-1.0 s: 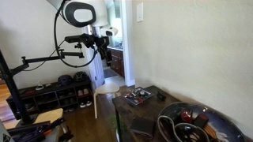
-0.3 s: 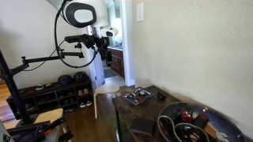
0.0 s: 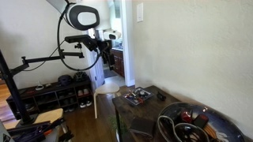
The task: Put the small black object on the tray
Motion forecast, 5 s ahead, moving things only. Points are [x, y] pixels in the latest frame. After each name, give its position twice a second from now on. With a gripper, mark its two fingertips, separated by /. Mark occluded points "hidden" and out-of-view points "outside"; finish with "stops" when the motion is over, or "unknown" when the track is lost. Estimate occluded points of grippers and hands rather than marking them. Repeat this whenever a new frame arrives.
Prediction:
gripper: [112, 69]/[106, 63] [122, 76]/[113, 72] [138, 77]/[125, 75] [145, 78]/[132, 76] [147, 79]/[133, 77] [156, 81]/[141, 81] [161, 81]/[146, 82] [161, 82]/[146, 83] [166, 88]/[151, 89] [166, 91]/[152, 93] [165, 90]/[152, 93]

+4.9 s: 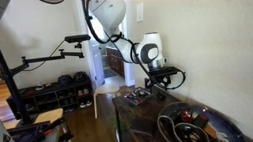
small black object: [161, 96] [161, 96] [161, 96] [161, 96] [160, 93] [161, 93] [166, 98] [170, 102] [171, 107] [171, 111] [171, 114]
gripper: [165, 90]/[152, 93] [166, 93]/[153, 97] [165, 95]/[156, 98] [164, 96]/[159, 98] [162, 93]/[157, 95] [166, 90]/[158, 92] [175, 94]/[166, 94] [177, 102]/[167, 101] [174, 113]/[165, 110] [175, 112]/[163, 108] [176, 100]/[160, 96]

